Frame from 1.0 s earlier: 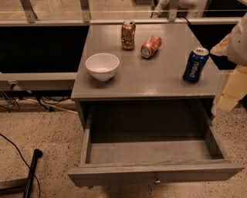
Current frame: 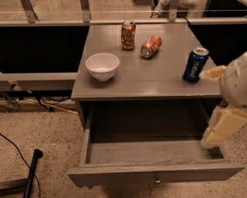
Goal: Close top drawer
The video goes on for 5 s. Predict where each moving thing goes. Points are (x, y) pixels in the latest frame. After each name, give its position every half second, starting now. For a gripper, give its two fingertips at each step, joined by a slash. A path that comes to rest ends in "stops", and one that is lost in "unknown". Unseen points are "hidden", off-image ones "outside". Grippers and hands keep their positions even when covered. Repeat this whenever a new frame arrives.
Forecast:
grey wooden drawer: (152, 142) (152, 142) (152, 142) (152, 142) (152, 142) (152, 142) (152, 142) (152, 142) (152, 142) (152, 141) (151, 136)
white gripper with yellow fingers: (201, 75)/(204, 145) (190, 105)/(192, 174) (190, 109)/(195, 177) (199, 143)/(203, 182) (207, 174)/(208, 180) (206, 180)/(208, 184) (206, 180)/(208, 184) (203, 182)/(204, 186) (196, 183)/(197, 187) (189, 179)/(190, 183) (183, 171)/(184, 175)

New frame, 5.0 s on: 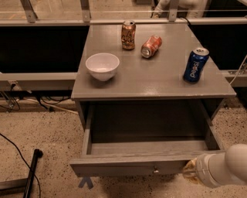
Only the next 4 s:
grey wooden drawer: (151, 136) (149, 125) (147, 115) (146, 111) stops
white gripper with yellow fingers: (183, 171)/(184, 175) (172, 155)/(172, 158) (163, 143)/(164, 147) (165, 142)/(165, 146) (167, 142)/(168, 146) (166, 139)/(167, 143) (165, 137)/(166, 140) (165, 138)/(166, 142) (169, 147)/(169, 150)

